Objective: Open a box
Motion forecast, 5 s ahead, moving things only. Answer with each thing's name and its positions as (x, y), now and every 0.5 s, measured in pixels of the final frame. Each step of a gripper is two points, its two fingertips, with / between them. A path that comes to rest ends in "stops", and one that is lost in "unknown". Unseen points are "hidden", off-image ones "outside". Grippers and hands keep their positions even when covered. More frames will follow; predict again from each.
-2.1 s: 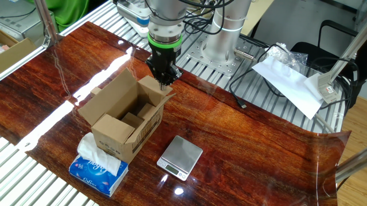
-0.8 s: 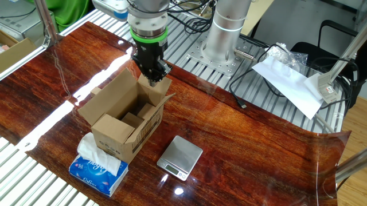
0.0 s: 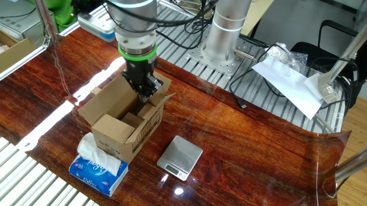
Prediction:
gripper: (144, 101)/(144, 101) (141, 104)/(141, 104) (141, 108)/(141, 108) (141, 108)/(141, 108) (141, 108)/(141, 108) (141, 108)/(141, 108) (142, 108)/(142, 108) (142, 108)/(142, 108) (141, 108)/(141, 108) (141, 109)/(141, 109) (139, 112)/(139, 112)

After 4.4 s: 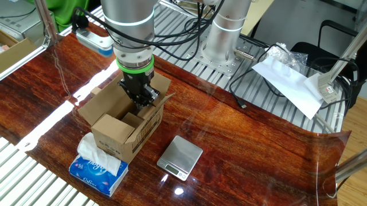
gripper: (142, 108)/(142, 108) (140, 110)/(140, 110) (134, 116)/(134, 116) (129, 119)/(129, 119) (126, 121)/(126, 121) (124, 123)/(124, 123) (121, 124)/(121, 124) (119, 125)/(119, 125) (117, 128)/(117, 128) (115, 132)/(115, 132) (116, 134)/(116, 134)

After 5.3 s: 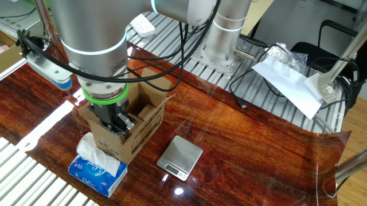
gripper: (116, 134)/(116, 134) (116, 134)/(116, 134) (117, 133)/(117, 133) (116, 134)/(116, 134) (117, 134)/(117, 134) (116, 134)/(116, 134) (113, 136)/(113, 136) (109, 144)/(109, 144) (107, 154)/(107, 154) (105, 158)/(105, 158) (103, 158)/(103, 158)

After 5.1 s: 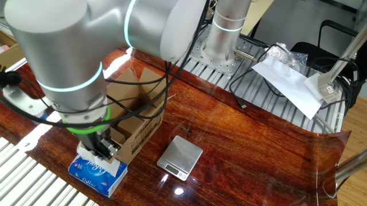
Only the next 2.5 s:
gripper: (103, 157)/(103, 157) (104, 147)/(104, 147) (105, 136)/(105, 136) (105, 129)/(105, 129) (108, 127)/(108, 127) (114, 122)/(114, 122)

